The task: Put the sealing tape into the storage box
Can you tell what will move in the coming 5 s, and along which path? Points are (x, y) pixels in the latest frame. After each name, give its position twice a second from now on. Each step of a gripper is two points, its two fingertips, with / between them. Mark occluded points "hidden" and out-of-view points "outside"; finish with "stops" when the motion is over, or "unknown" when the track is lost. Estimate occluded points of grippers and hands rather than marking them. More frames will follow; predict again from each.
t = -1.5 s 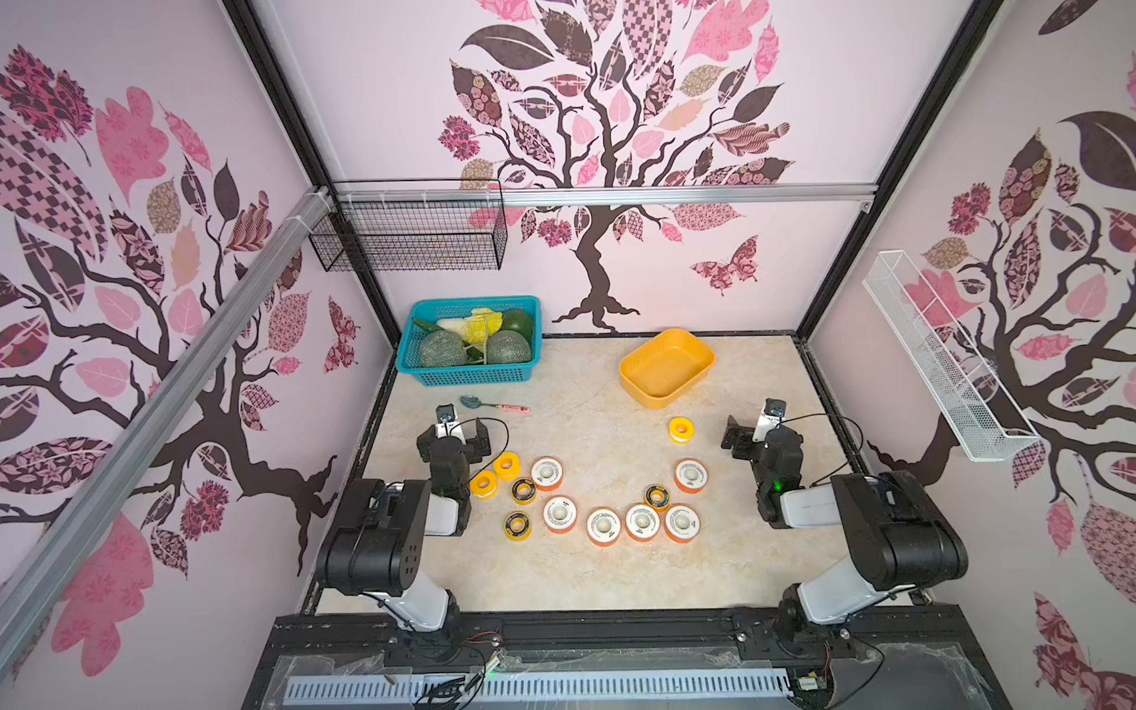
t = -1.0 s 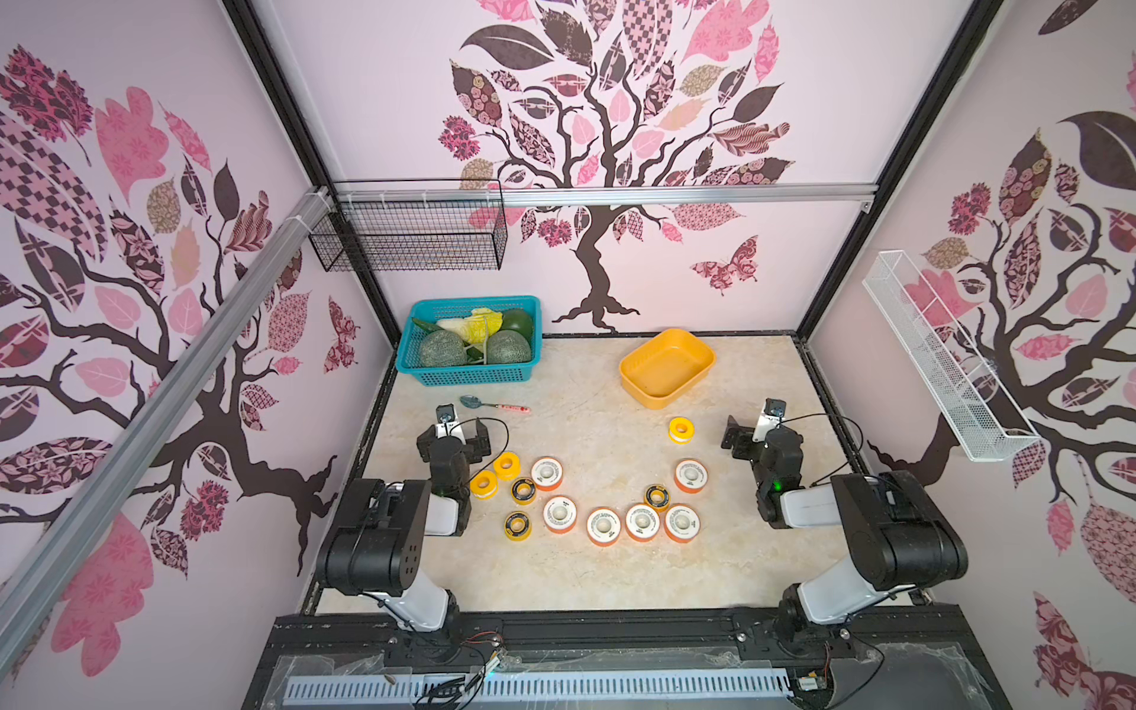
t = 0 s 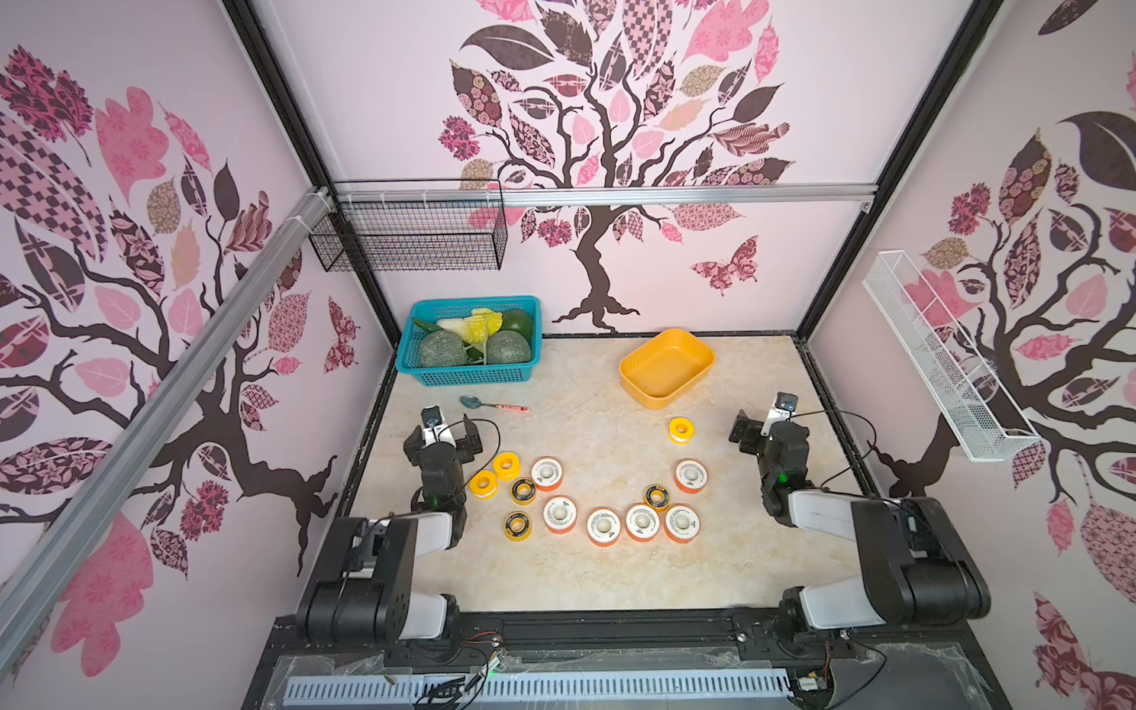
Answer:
yellow storage box: (667, 367) (667, 367) (667, 367) (664, 369) (655, 372) (646, 383) (637, 399) (628, 416) (629, 426) stops
robot's left gripper: (420, 427)/(464, 416) (428, 393)/(471, 374) (477, 407)/(518, 400) (481, 416)/(521, 409) (481, 417)/(521, 410) (480, 418)/(520, 411) (481, 419)/(521, 412) (482, 422)/(521, 414) (482, 423)/(521, 415) (491, 429)/(532, 423) (517, 454)/(558, 453)
robot's right gripper: (742, 411)/(785, 421) (722, 377)/(760, 389) (699, 371)/(720, 381) (688, 373)/(702, 383) (682, 376)/(689, 381) (673, 381)/(675, 382) (653, 392)/(655, 393) (654, 413)/(657, 414) (659, 423)/(662, 424) (654, 420)/(668, 424) (694, 419)/(708, 425)

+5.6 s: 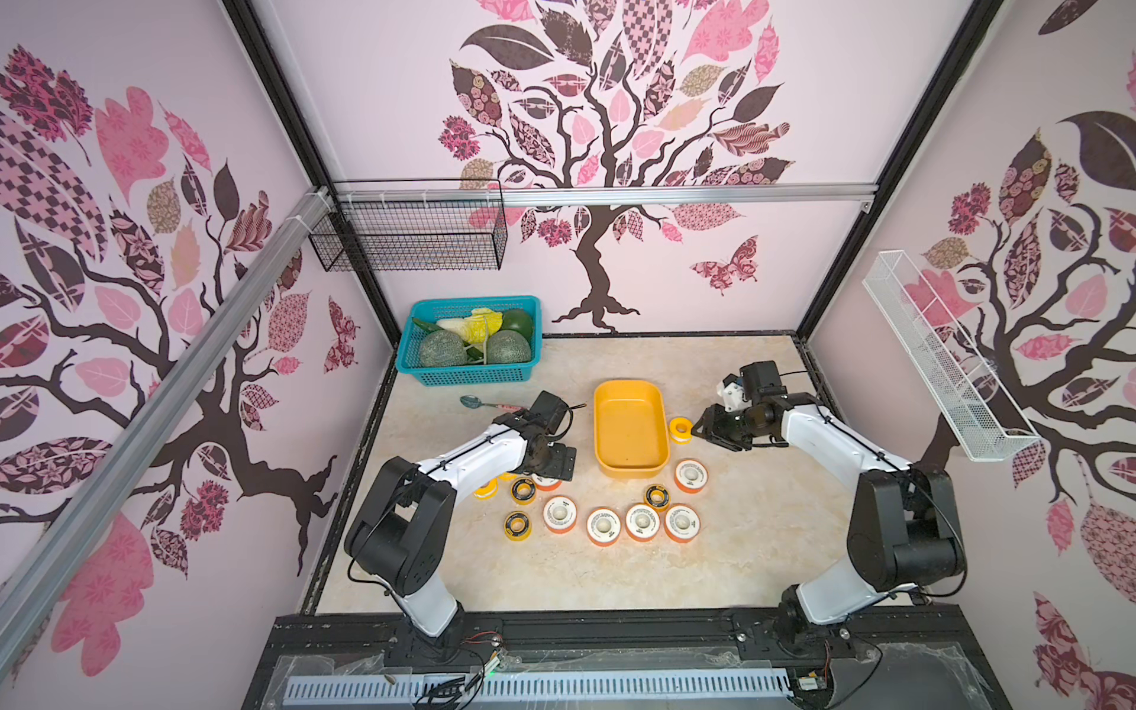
orange and white tape roll: (547, 472) (547, 474) (547, 476) (547, 476) (553, 445) (569, 414) (584, 402) (597, 400) (610, 402) (619, 404) (622, 407)
robot's left gripper: (526, 463)/(567, 469) (526, 464)/(564, 470) (529, 468)/(562, 473) (530, 469)/(560, 474) (537, 441)/(568, 446) (557, 401)/(588, 407) (570, 392)/(600, 398) (586, 395)/(616, 402) (604, 397)/(632, 405) stops
robot's right gripper: (692, 432)/(707, 438) (690, 431)/(705, 438) (690, 430)/(705, 437) (688, 430)/(703, 437) (683, 433)/(697, 440) (670, 427)/(678, 431) (658, 424)/(663, 426) (653, 426)/(657, 427) (651, 427)/(655, 429) (650, 425)/(659, 429) (667, 424)/(676, 429)

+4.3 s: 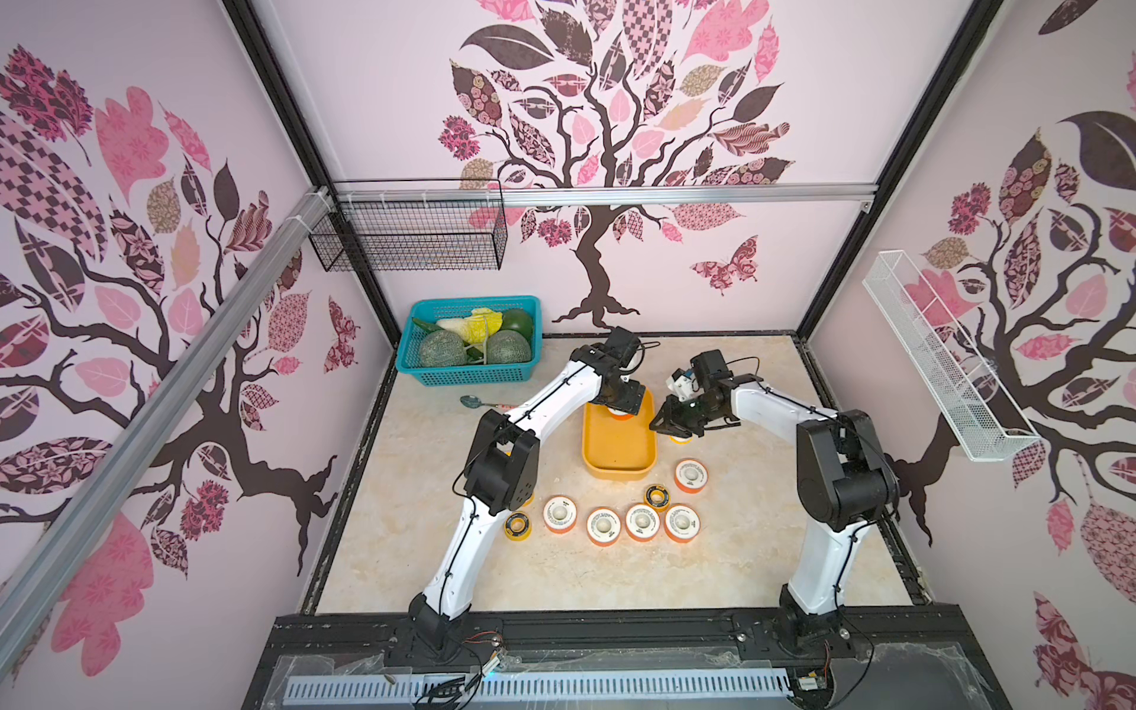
robot's left gripper: (607, 397)/(635, 404) (609, 400)/(636, 406) (612, 401)/(639, 407) (612, 402)/(642, 408) (609, 404)/(639, 410) (609, 408)/(635, 413) (614, 409)/(640, 412) (612, 391)/(641, 395) (562, 384)/(594, 386) (518, 421)/(554, 425) (511, 422)/(548, 426)
robot's right gripper: (649, 427)/(656, 431) (660, 419)/(669, 423) (666, 424)/(675, 429) (665, 424)/(675, 430) (665, 424)/(675, 430) (665, 425)/(675, 430) (665, 425)/(675, 430) (666, 426)/(679, 432) (684, 436)/(701, 441) (687, 459)/(718, 461) (679, 476)/(713, 476)

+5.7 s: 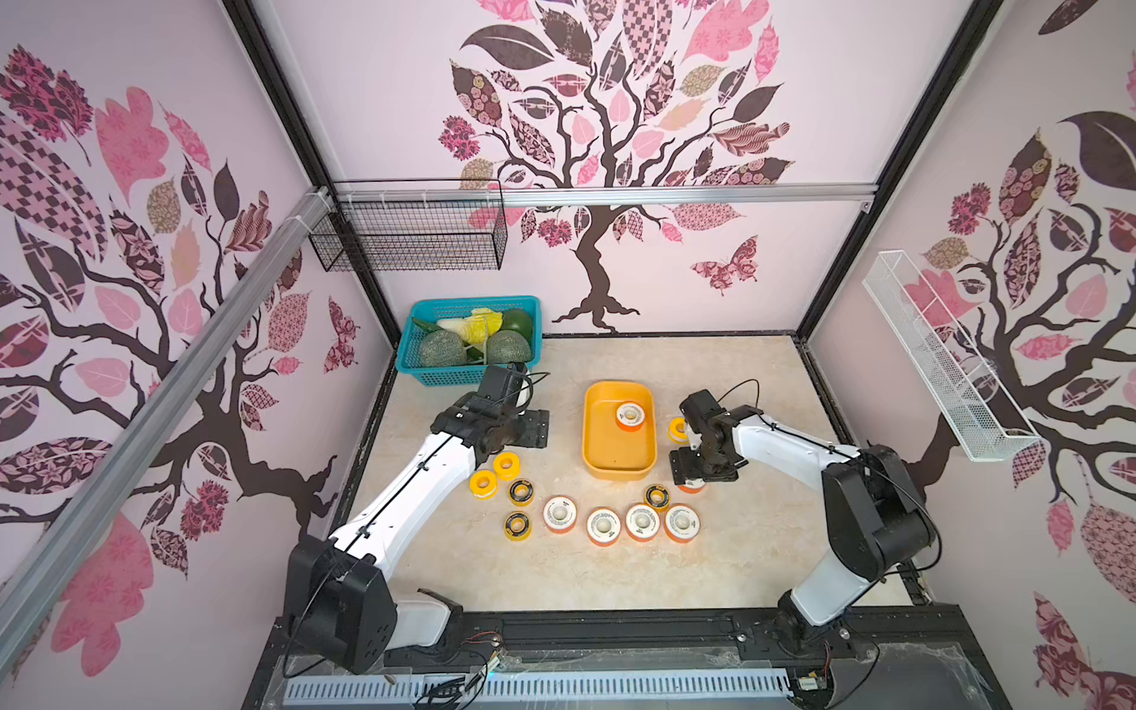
orange and white tape roll: (690, 476) (690, 476) (690, 476) (690, 476) (690, 472) (690, 456) (671, 428) (646, 417) (634, 424) (629, 429) (627, 433)
robot's left gripper: (510, 422)/(547, 426) (510, 423)/(547, 427) (510, 424)/(547, 427) (510, 424)/(547, 428) (510, 424)/(546, 428) (510, 424)/(546, 428) (534, 431)/(565, 432) (560, 438)/(578, 435) (578, 441)/(589, 438) stops
robot's right gripper: (675, 480)/(710, 478) (674, 473)/(707, 472) (675, 473)/(706, 472) (674, 473)/(706, 472) (675, 473)/(705, 471) (675, 452)/(706, 451) (654, 422)/(684, 423) (632, 416)/(659, 416) (616, 423)/(643, 420) (614, 429)/(641, 424) (612, 435)/(639, 428)

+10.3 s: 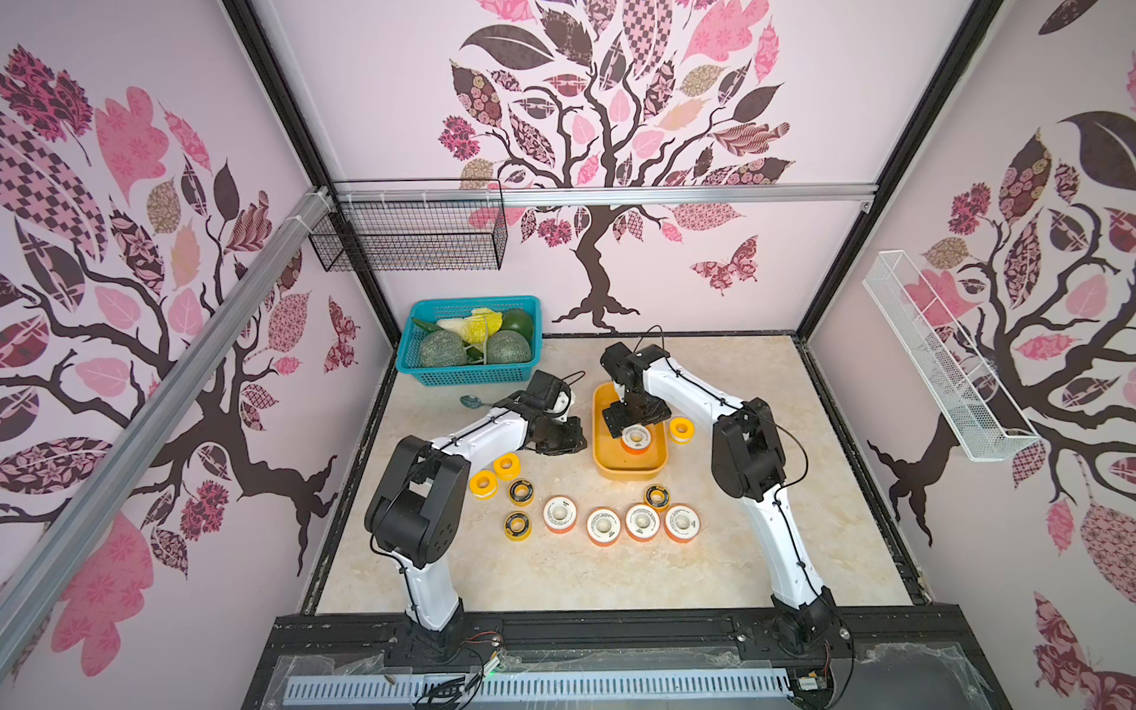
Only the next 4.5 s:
robot's left gripper: (579, 446)/(586, 445) (574, 443)/(583, 441) (553, 436)/(569, 435) (526, 462)/(550, 461) (523, 489)/(558, 491) (537, 500)/(575, 510) stops
robot's right gripper: (618, 434)/(653, 421) (629, 400)/(665, 398) (677, 415)/(705, 422) (683, 431)/(710, 440) (679, 430)/(705, 439) (677, 431)/(703, 441) stops

